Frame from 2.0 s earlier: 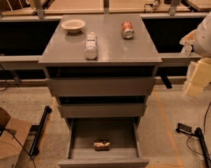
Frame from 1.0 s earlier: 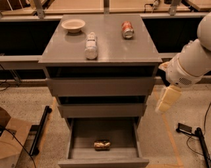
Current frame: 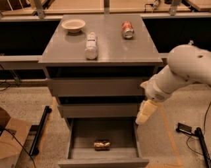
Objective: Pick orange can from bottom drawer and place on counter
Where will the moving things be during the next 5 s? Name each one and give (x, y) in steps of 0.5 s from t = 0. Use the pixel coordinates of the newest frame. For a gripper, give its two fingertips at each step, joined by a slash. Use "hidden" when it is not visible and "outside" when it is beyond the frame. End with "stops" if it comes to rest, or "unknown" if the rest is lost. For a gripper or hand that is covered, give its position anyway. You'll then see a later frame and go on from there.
robot gripper with cream fingers: (138, 123)/(139, 115) (124, 131)/(125, 124) (115, 137)/(116, 131) (111, 141)/(112, 135) (107, 145)/(108, 138) (105, 147)/(106, 141) (103, 148)/(105, 142) (102, 149)/(103, 143) (100, 150)/(102, 143) (99, 149)/(101, 142) (98, 149)/(100, 141)

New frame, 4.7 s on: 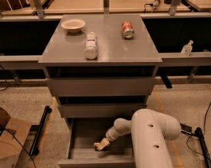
orange can: (102, 145) (103, 144) (105, 140) (105, 140) (106, 136) (107, 134) (110, 135) (117, 139) (126, 134) (135, 115) (136, 111)
robot gripper with cream fingers: (99, 149)/(100, 142) (98, 148)/(100, 140) (101, 144)/(103, 137) (101, 143)/(103, 138) (102, 139)/(104, 134) (103, 138)/(105, 133) (105, 139)/(107, 134) (112, 143)/(114, 138) (120, 139)/(122, 133) (129, 121)/(131, 114) (131, 116)/(132, 110)

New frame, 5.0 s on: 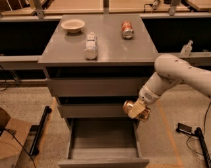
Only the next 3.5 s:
orange can: (136, 111) (146, 90) (156, 65) (151, 45) (140, 29) (133, 29) (131, 35) (131, 39)
robot gripper with cream fingers: (131, 116)/(132, 110) (139, 96)/(141, 90) (148, 71)/(149, 65) (144, 52)/(145, 46) (133, 36)/(135, 30) (127, 36)/(128, 30) (125, 41)/(127, 35) (126, 45)/(128, 39)

